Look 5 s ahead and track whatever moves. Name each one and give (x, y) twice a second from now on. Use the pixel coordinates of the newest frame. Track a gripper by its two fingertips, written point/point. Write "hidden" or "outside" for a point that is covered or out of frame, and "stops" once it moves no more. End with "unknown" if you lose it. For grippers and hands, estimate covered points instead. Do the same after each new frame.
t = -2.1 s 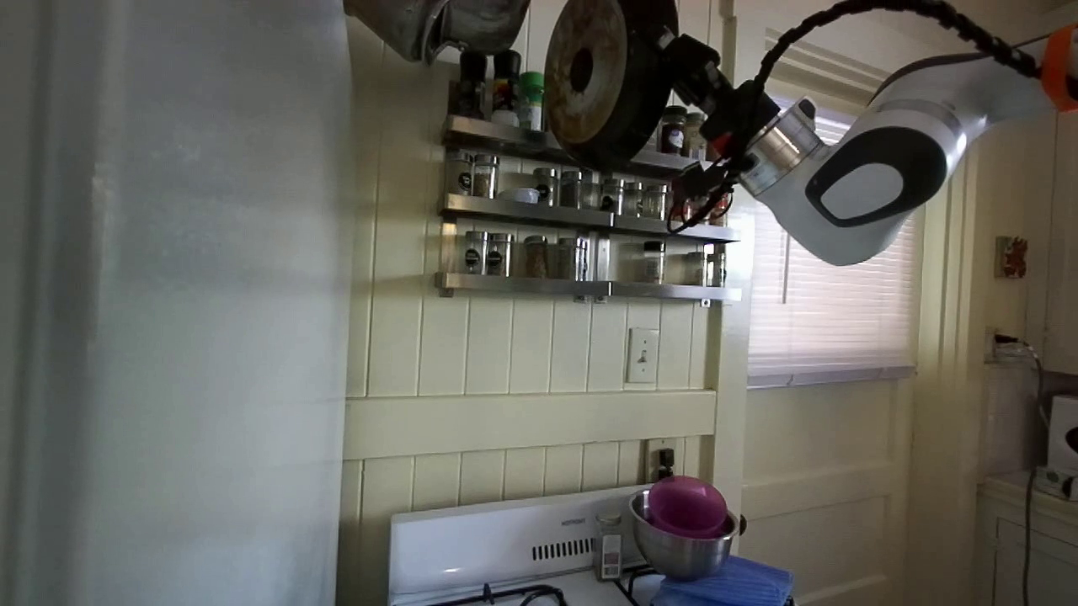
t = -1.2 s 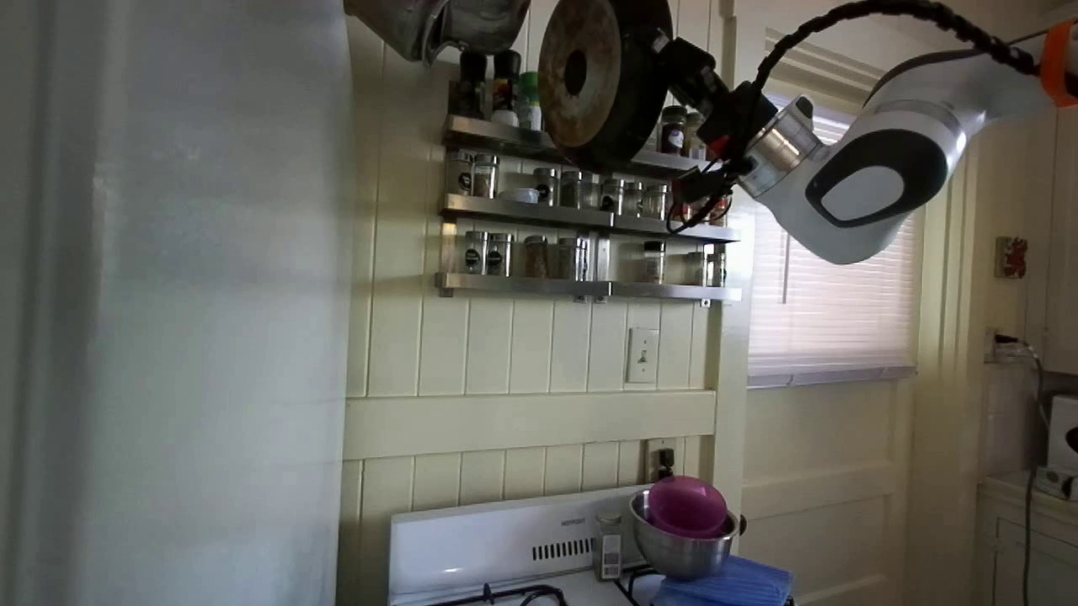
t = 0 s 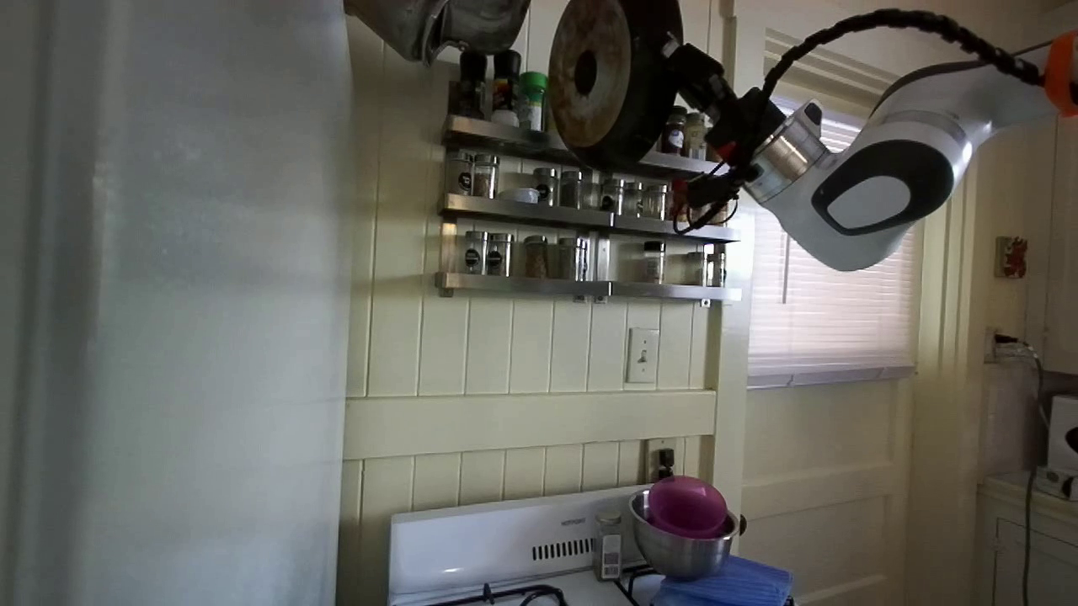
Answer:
black frying pan: (615, 74) (620, 76) (628, 80) (629, 88) (631, 75) (629, 69) (622, 76) (614, 88) (608, 95) (603, 95) (599, 86)
gripper: (647, 35)/(647, 33) (652, 39)/(652, 37) (660, 43)/(660, 41) (660, 56)/(661, 54) (666, 37)/(666, 35) (664, 30)/(665, 28) (655, 45)/(655, 43) (649, 57)/(650, 56) (637, 84)/(637, 82) (639, 64)/(639, 63) (634, 52)/(634, 50)

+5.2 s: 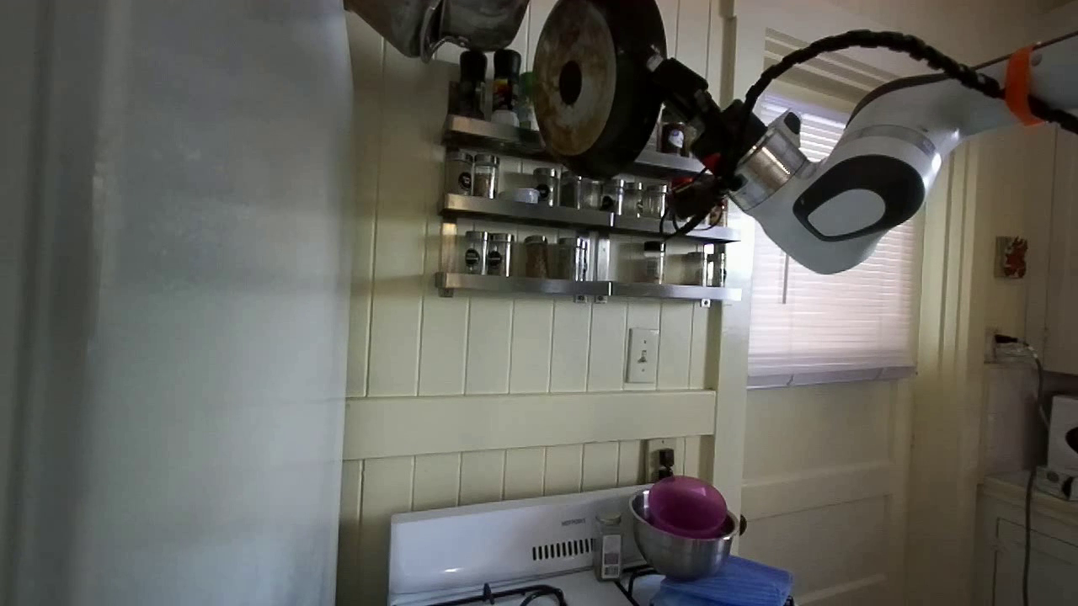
black frying pan: (598, 82) (602, 79) (607, 76) (608, 78) (604, 85) (600, 90) (604, 83) (608, 75) (612, 69) (618, 70) (624, 71)
gripper: (631, 48)/(631, 47) (634, 41)/(634, 39) (640, 43)/(640, 41) (640, 46)/(640, 44) (640, 49)/(640, 47) (629, 64)/(629, 62) (615, 61)/(615, 59) (629, 44)/(628, 42) (637, 30)/(636, 28) (643, 36)/(642, 34) (650, 33)/(649, 31)

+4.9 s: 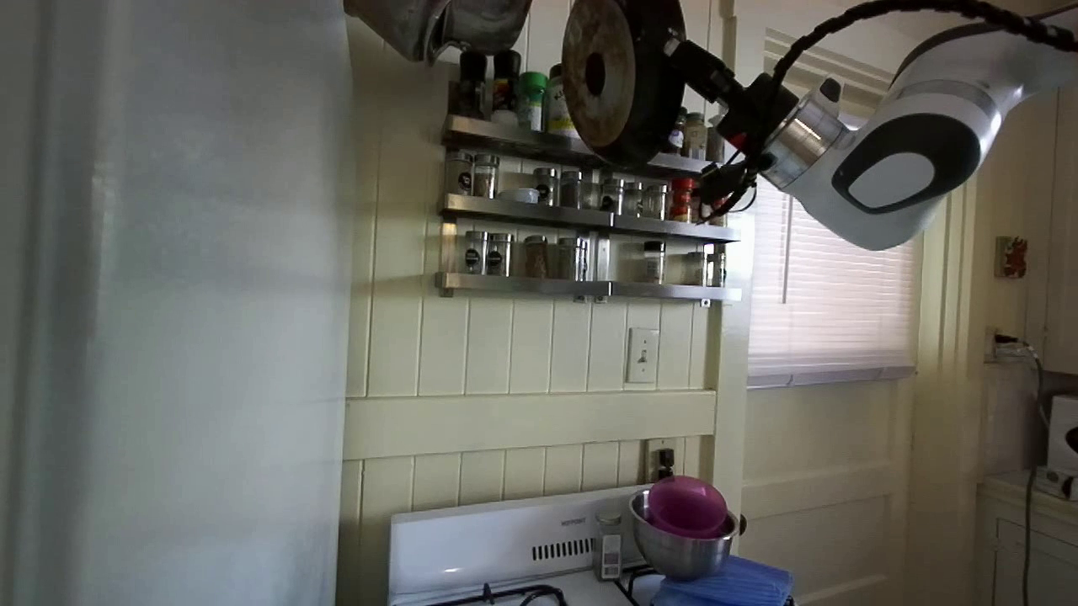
black frying pan: (623, 71) (628, 71) (630, 77) (632, 75) (636, 70) (641, 75) (644, 76) (651, 79) (652, 78) (644, 72) (652, 77)
gripper: (649, 34)/(648, 33) (653, 34)/(652, 33) (653, 42)/(652, 40) (655, 40)/(654, 38) (659, 32)/(658, 30) (662, 41)/(661, 40) (668, 38)/(667, 36) (678, 41)/(677, 38) (682, 36)/(682, 33) (668, 20)/(667, 16) (669, 9)/outside

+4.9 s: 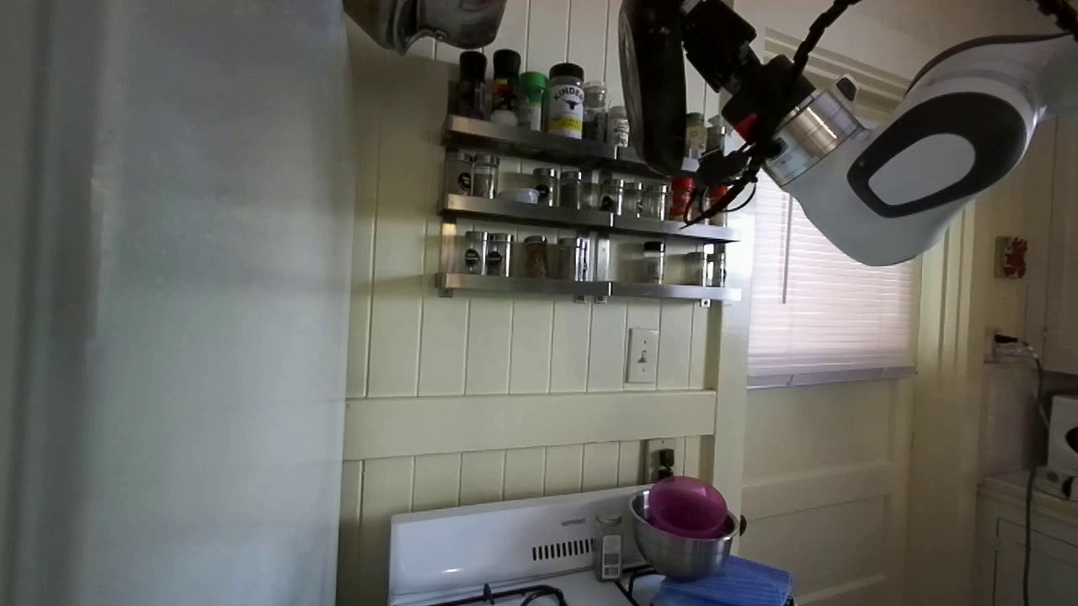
steel saucepan: (376, 13) (422, 26) (391, 20) (379, 16) (407, 23) (393, 19) (390, 19) (404, 22) stops
steel pot: (458, 10) (505, 20) (473, 15) (463, 12) (492, 18) (476, 14) (473, 14) (487, 17) stops
gripper: (667, 7)/outside (672, 19)/outside (661, 50)/(640, 47) (667, 59)/(641, 83) (688, 53)/(666, 86) (687, 70)/(673, 98) (724, 95)/(734, 84) (814, 137)/(865, 84) (843, 181)/(902, 119) (929, 242)/(1049, 174) (937, 255)/(1073, 184)

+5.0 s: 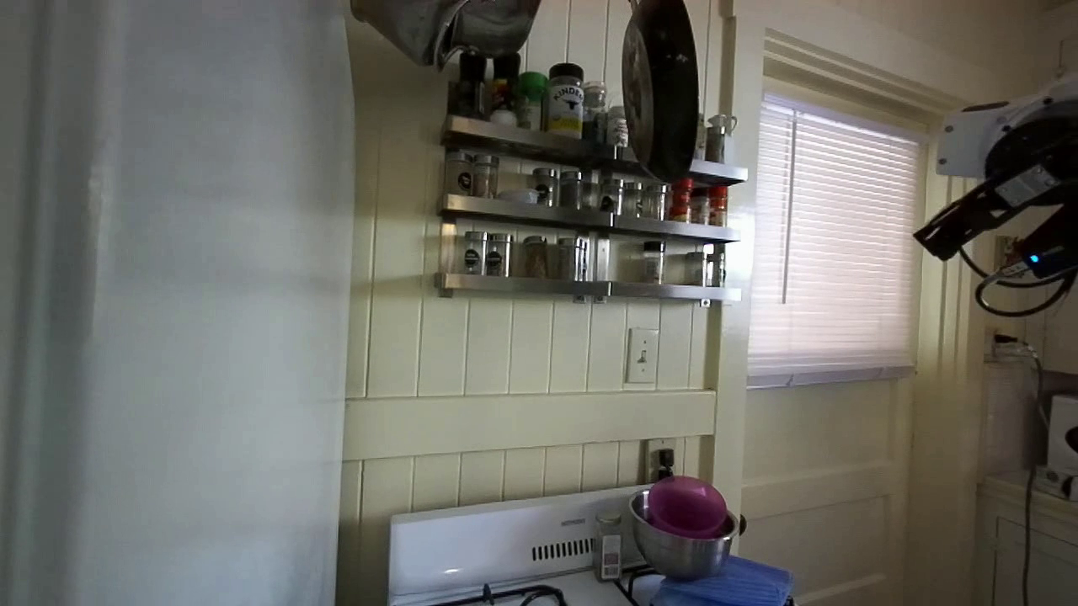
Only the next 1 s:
gripper: (937, 255)/(1073, 184) (940, 263)/(1076, 186) (1066, 293)/outside

